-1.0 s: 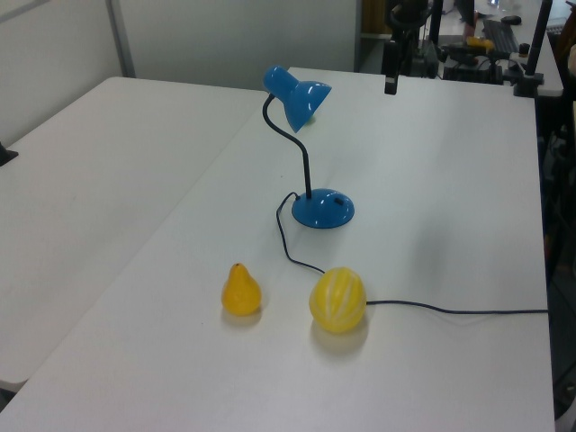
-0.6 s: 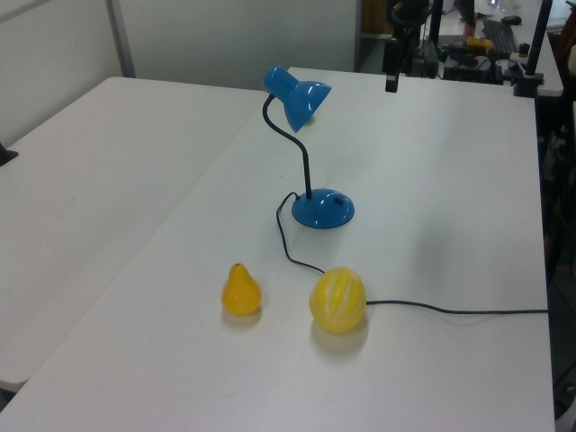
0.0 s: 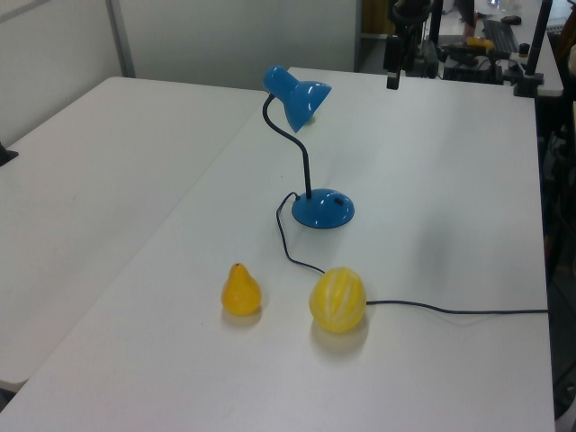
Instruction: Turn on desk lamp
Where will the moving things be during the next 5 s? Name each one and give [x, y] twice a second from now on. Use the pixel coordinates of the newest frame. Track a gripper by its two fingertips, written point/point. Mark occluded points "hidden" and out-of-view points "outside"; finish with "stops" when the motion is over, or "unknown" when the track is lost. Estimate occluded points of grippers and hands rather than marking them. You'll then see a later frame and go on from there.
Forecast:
gripper: [407, 71]/[393, 88] [404, 80]/[396, 90] [400, 88]/[400, 88] [397, 121]/[397, 121] [389, 163]/[389, 163] [376, 192]/[376, 192] [355, 206]/[355, 206] [345, 201]/[345, 202] [340, 198]/[340, 199] stops

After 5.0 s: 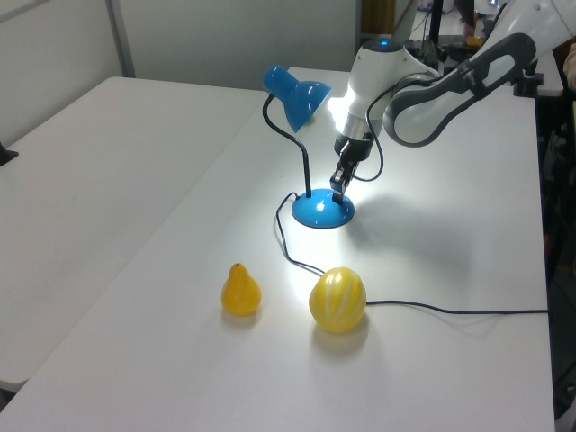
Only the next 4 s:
gripper: [337, 200]/[337, 200] [336, 200]/[336, 200] [342, 197]/[342, 198] [365, 186]/[365, 186] [395, 138]/[395, 138] [403, 97]/[403, 98] [422, 80]/[415, 90] [429, 56]/[416, 75] [419, 56]/[406, 73]

